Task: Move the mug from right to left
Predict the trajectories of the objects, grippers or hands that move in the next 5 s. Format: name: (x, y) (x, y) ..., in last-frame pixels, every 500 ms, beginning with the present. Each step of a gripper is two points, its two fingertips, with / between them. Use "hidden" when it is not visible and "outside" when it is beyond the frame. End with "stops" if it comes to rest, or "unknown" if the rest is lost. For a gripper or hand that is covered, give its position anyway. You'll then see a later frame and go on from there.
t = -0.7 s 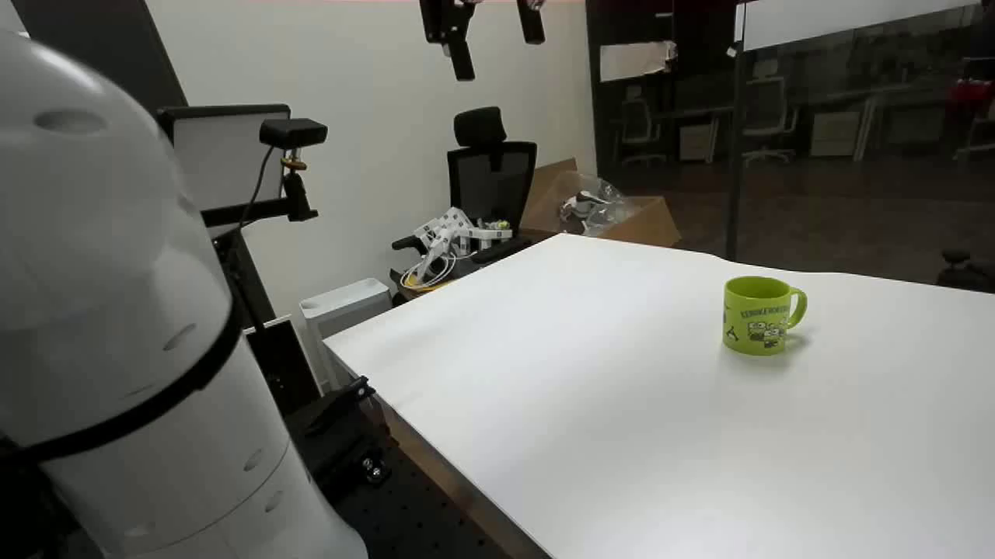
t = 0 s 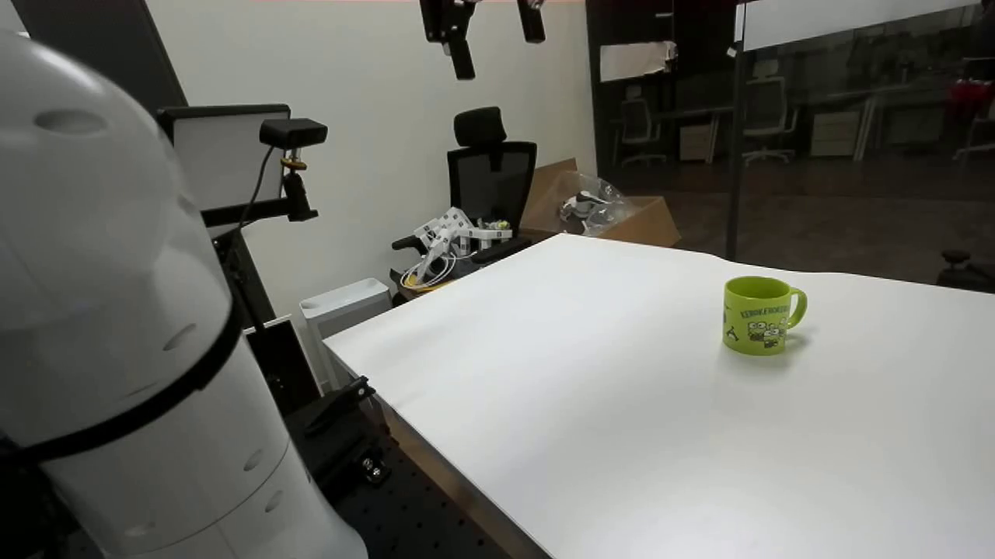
gripper: (536, 41)/(472, 76) (552, 39)/(489, 73) (647, 71)/(579, 90) (658, 78)/(591, 96) (716, 169)/(650, 173) (729, 191)/(663, 193) (722, 209)/(661, 203) (737, 220)/(675, 215) (774, 253)/(711, 250) (769, 275)/(709, 269) (758, 273)/(701, 263)

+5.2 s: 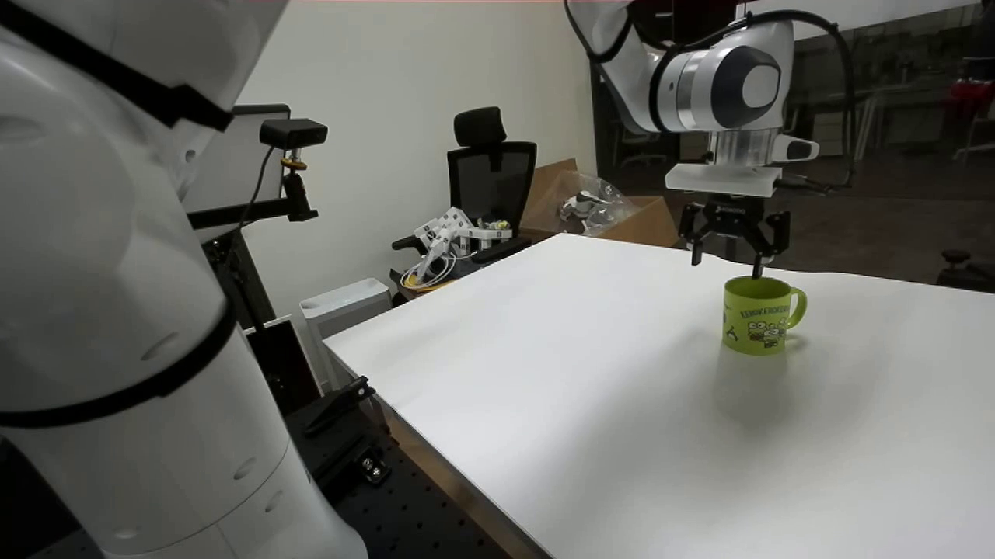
green mug: (760, 315) (760, 315) (760, 315) (762, 317) (751, 313) (721, 297) (704, 292) (696, 295) stops
gripper: (755, 276)/(699, 265) (746, 291)/(693, 277) (741, 296)/(715, 289) (734, 292)/(729, 290) (728, 289)/(722, 288) (693, 274)/(688, 274) (671, 265)/(666, 264) (667, 272)/(662, 272) (667, 275)/(662, 275) (683, 262)/(655, 262) (689, 237)/(639, 237)

